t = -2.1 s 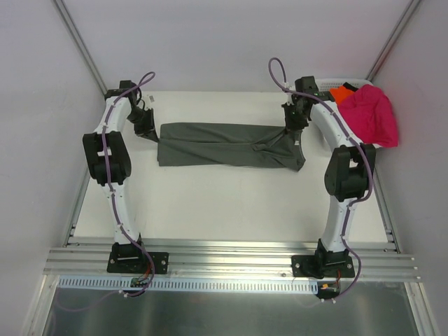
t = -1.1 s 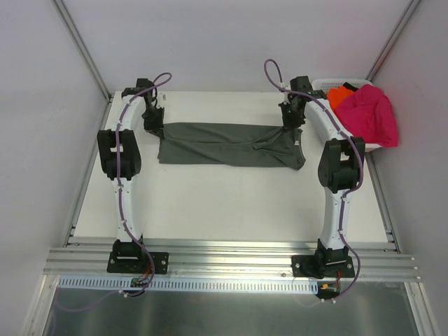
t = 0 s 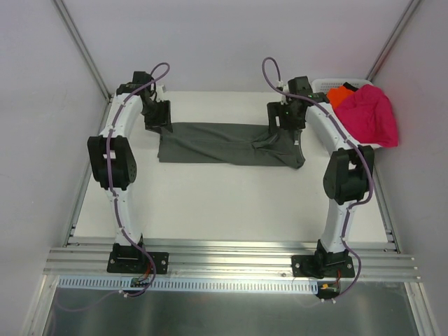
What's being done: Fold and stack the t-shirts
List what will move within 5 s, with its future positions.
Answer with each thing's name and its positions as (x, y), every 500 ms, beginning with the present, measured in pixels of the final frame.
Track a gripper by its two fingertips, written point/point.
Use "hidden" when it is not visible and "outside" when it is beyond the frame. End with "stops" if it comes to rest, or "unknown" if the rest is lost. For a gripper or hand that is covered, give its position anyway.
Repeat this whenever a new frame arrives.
robot's left gripper: (162, 133)/(172, 131) (179, 145)/(179, 145) (173, 147)/(185, 145) (169, 151)/(187, 148) stops
robot's right gripper: (269, 133)/(287, 131) (251, 149)/(267, 149) (250, 143)/(266, 143) (240, 127)/(256, 126) (250, 144)/(266, 143) (259, 139)/(275, 138) (267, 144)/(278, 143) (267, 145)/(274, 145) (267, 145)/(269, 145) (265, 145)/(267, 145) (264, 132)/(264, 132)

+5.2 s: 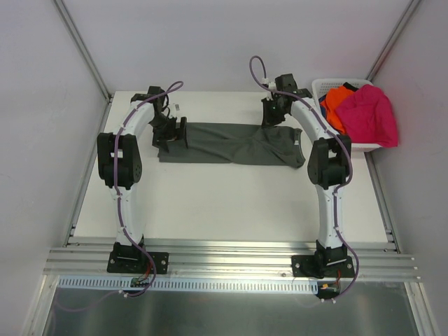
robot's left gripper: (169, 151)/(187, 148) (169, 149)/(187, 147) (168, 150)/(187, 147) (171, 155)/(189, 152) (173, 159)/(190, 157) (169, 163)/(186, 160) (166, 139)/(184, 137) (171, 142)/(188, 141) (170, 147)/(187, 146) (168, 160)/(185, 158) (171, 173)/(189, 172)
robot's right gripper: (262, 127)/(262, 127) (245, 141)/(257, 139) (263, 130)/(279, 128) (261, 146)/(276, 146) (271, 147)/(285, 149) (270, 144)/(284, 146) (271, 139)/(286, 141) (269, 140)/(284, 141) (267, 144)/(283, 146) (263, 133)/(279, 135) (259, 127)/(274, 130)

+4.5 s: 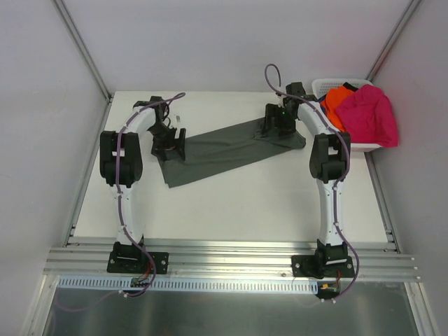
robot's left gripper: (168, 161)/(185, 159) (171, 174)/(189, 173) (171, 153)/(189, 154) (175, 164)/(192, 163) (178, 175)/(194, 174) (181, 181)/(197, 180) (169, 163)/(186, 162) (165, 149)/(182, 149) (168, 151)/(185, 150) (170, 158)/(186, 156) (169, 162)/(186, 160)
robot's right gripper: (263, 133)/(279, 135) (258, 127)/(273, 130) (253, 127)/(268, 129) (250, 126)/(266, 127) (248, 128)/(264, 129) (248, 128)/(264, 129) (247, 129)/(263, 130) (245, 129)/(261, 129) (249, 137)/(265, 138) (260, 134)/(276, 135) (263, 133)/(280, 136)

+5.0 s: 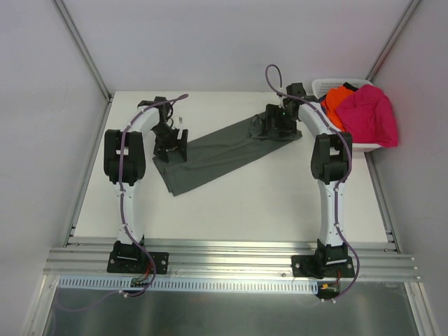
dark grey t-shirt: (227, 149) (224, 153) (222, 156) (221, 157) (221, 159) (221, 159) (221, 162) (225, 162) (227, 161) stops
robot's left gripper: (169, 162)/(186, 160) (168, 177)/(186, 175) (179, 192)/(197, 193) (178, 162)/(197, 166) (167, 157)/(184, 157) (167, 172)/(184, 171) (172, 188)/(190, 189) (183, 201)/(200, 203) (197, 205)/(213, 211) (195, 209)/(211, 216) (195, 208)/(212, 216)
robot's right gripper: (263, 133)/(280, 136) (262, 122)/(277, 127) (258, 117)/(272, 122) (258, 116)/(273, 122) (244, 127)/(260, 131) (241, 139)/(258, 143) (245, 136)/(261, 141) (243, 131)/(259, 136) (239, 126)/(255, 131) (240, 125)/(255, 129) (237, 124)/(252, 128)

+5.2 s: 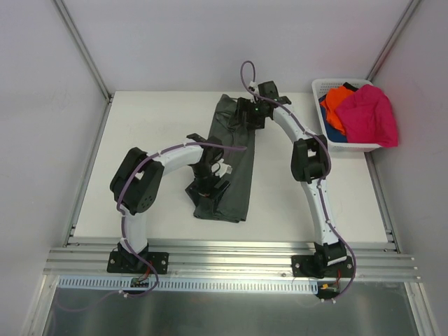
robot's left gripper: (198, 206)/(214, 213) (196, 200)/(212, 209) (180, 178)/(197, 185) (180, 188)/(195, 191) (183, 198)/(198, 199) (185, 200)/(200, 200) (183, 186)/(199, 188) (166, 155)/(184, 158) (157, 156)/(176, 161) (155, 155)/(174, 161) (148, 123)/(171, 129)
robot's right gripper: (232, 125)/(247, 129) (237, 126)/(253, 130) (252, 134)/(271, 137) (252, 195)/(270, 196) (244, 181)/(262, 182) (241, 169)/(259, 171) (227, 128)/(243, 129) (218, 136)/(233, 137) (219, 134)/(232, 137) (217, 132)/(230, 136) (227, 130)/(244, 129)

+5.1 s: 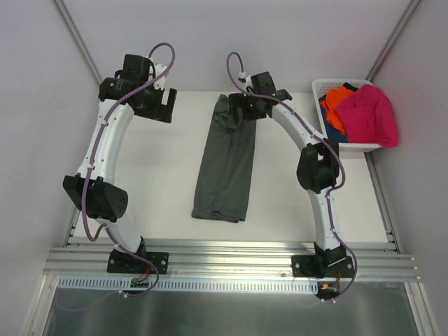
dark grey t-shirt: (227, 160) (227, 160) (228, 161) (229, 163) (229, 165) (235, 166) (239, 166) (237, 165) stops
robot's right gripper: (229, 122)/(248, 119) (225, 139)/(243, 131) (226, 144)/(244, 135) (225, 152)/(242, 144) (226, 158)/(244, 149) (240, 160)/(256, 149) (238, 160)/(252, 146) (233, 160)/(247, 146) (241, 146)/(258, 134) (240, 123)/(258, 118) (237, 125)/(254, 124)

